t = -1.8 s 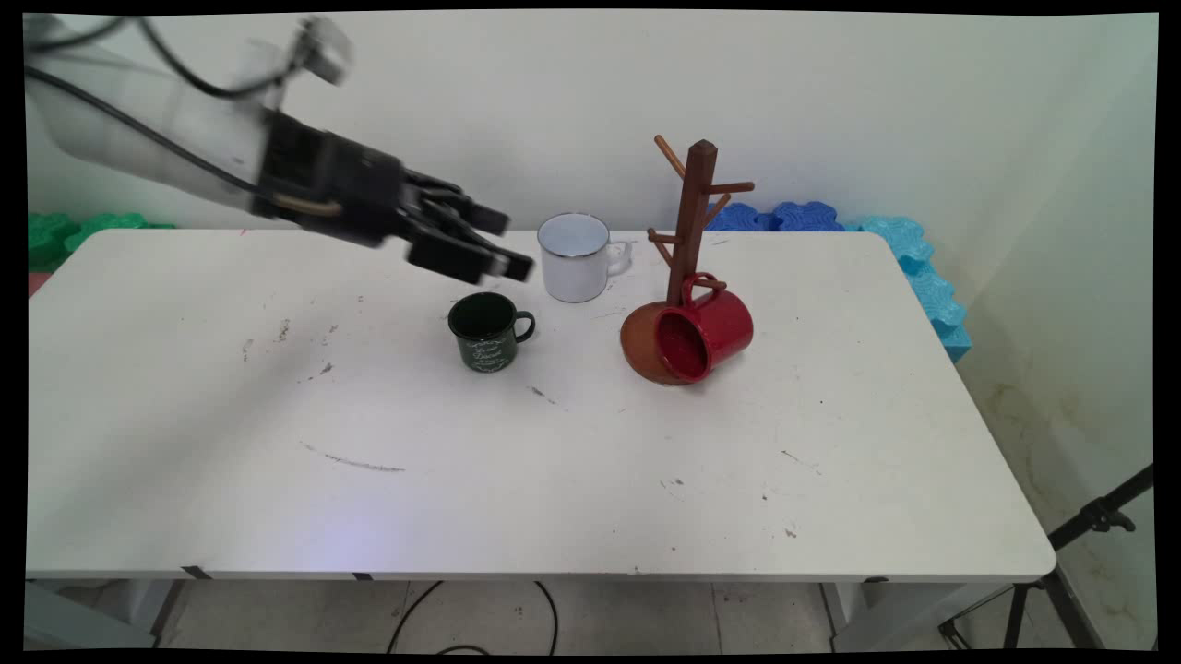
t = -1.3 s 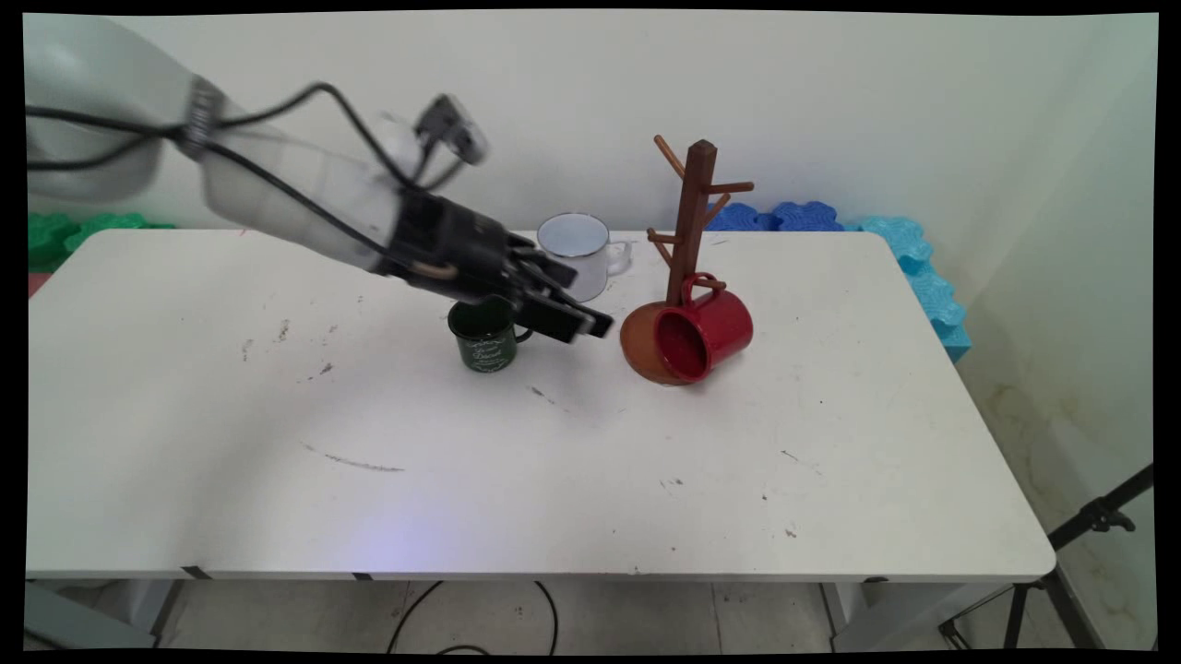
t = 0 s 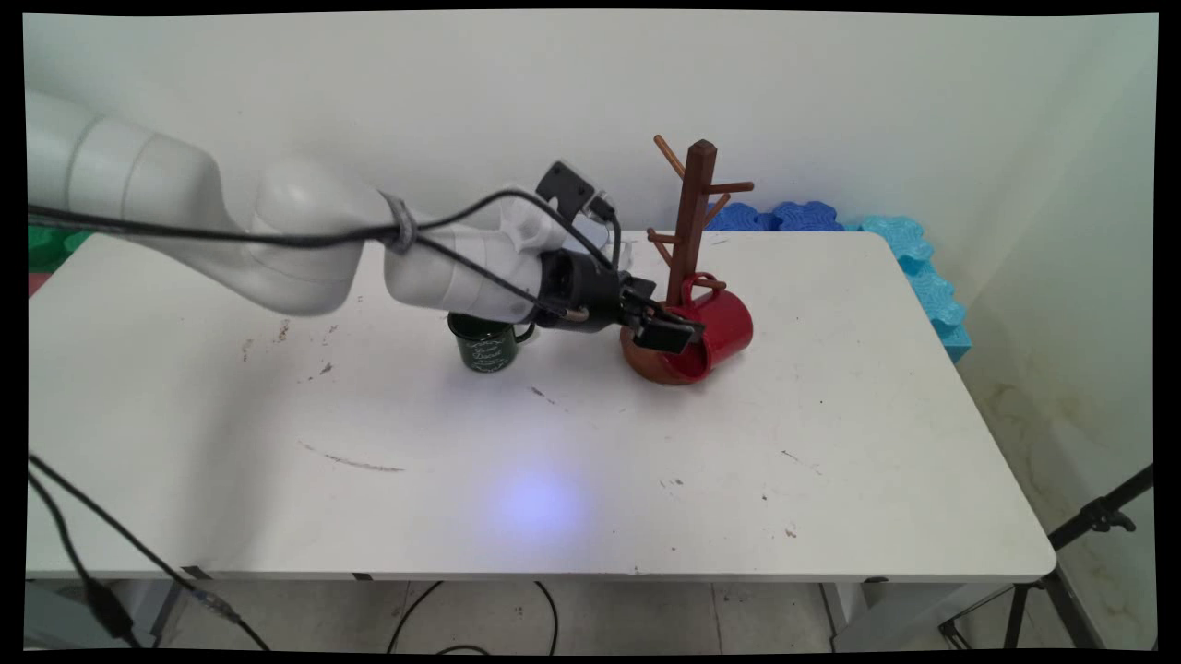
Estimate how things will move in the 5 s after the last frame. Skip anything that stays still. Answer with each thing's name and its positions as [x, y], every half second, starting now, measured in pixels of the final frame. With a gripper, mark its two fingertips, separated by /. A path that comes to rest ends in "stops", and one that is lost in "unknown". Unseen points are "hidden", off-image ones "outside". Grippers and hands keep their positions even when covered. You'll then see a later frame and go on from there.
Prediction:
red mug: [705, 334] [705, 334] [705, 334] [705, 334] [705, 334] [705, 334] [707, 332] [712, 329] [716, 326] [722, 326] [727, 326]
robot gripper: [703, 332]/[655, 288] [718, 354]/[668, 313] [714, 374]/[667, 332] [717, 384]/[671, 343] [736, 384]/[686, 345] [747, 379]/[697, 343] [748, 374]/[708, 346] [742, 366]/[721, 351] [740, 362]/[731, 354] [744, 362]/[737, 355] [748, 363]/[742, 356]

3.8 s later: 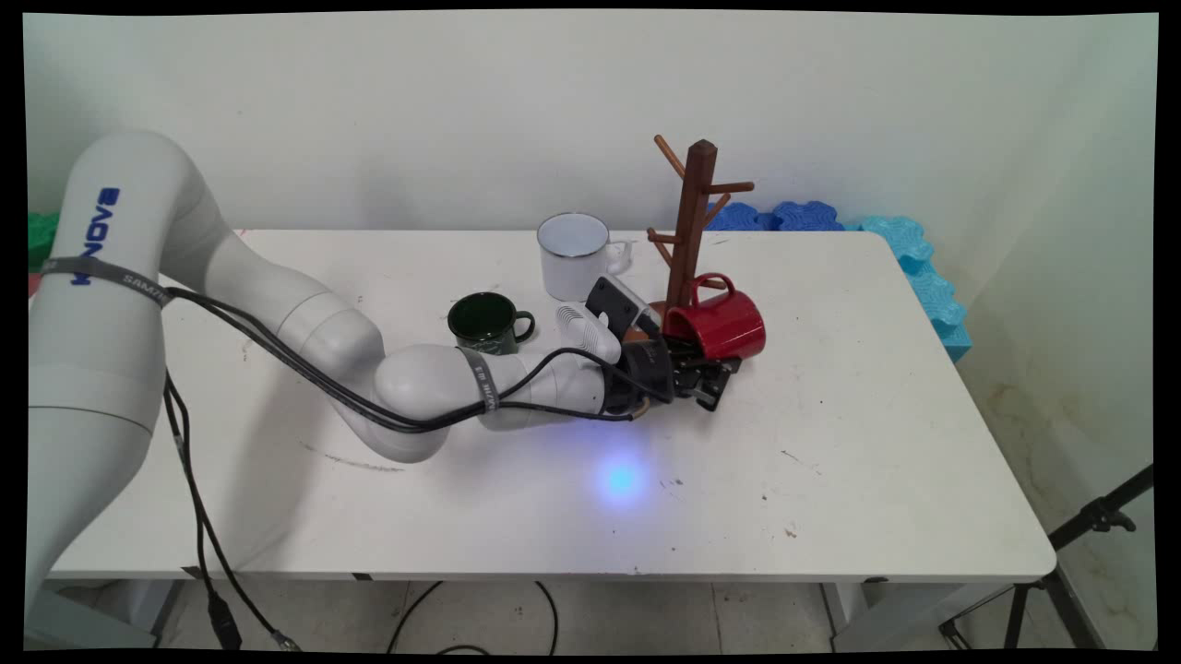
red mug: [714, 326] [720, 326] [725, 326] [722, 324] [698, 324] [673, 338] [645, 338] [617, 339] [580, 343] [532, 354] [498, 367]
robot gripper: [738, 361]/[729, 354] [742, 362]/[734, 355] [746, 363]/[740, 356] [741, 361]/[736, 353] [710, 363]/[707, 355] [682, 378]/[679, 369] [650, 377]/[648, 369] [617, 377]/[618, 369] [575, 381]/[578, 374] [519, 393]/[524, 386] [481, 405]/[486, 398]

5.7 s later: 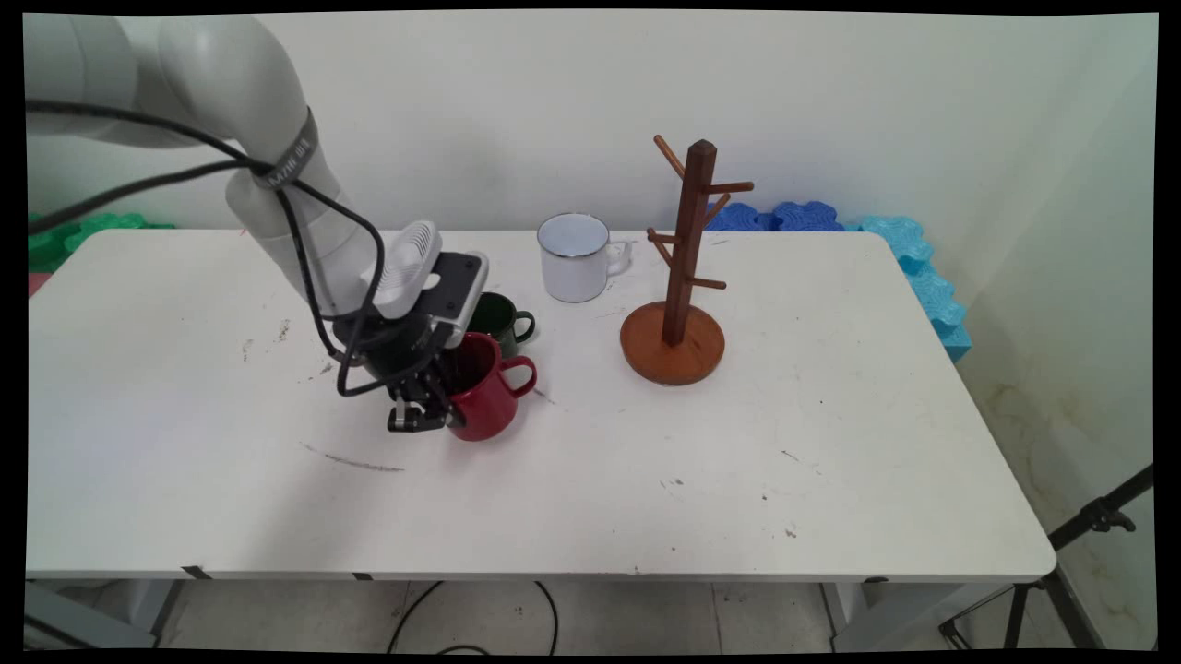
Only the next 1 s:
red mug: [478, 386] [486, 395] [496, 402]

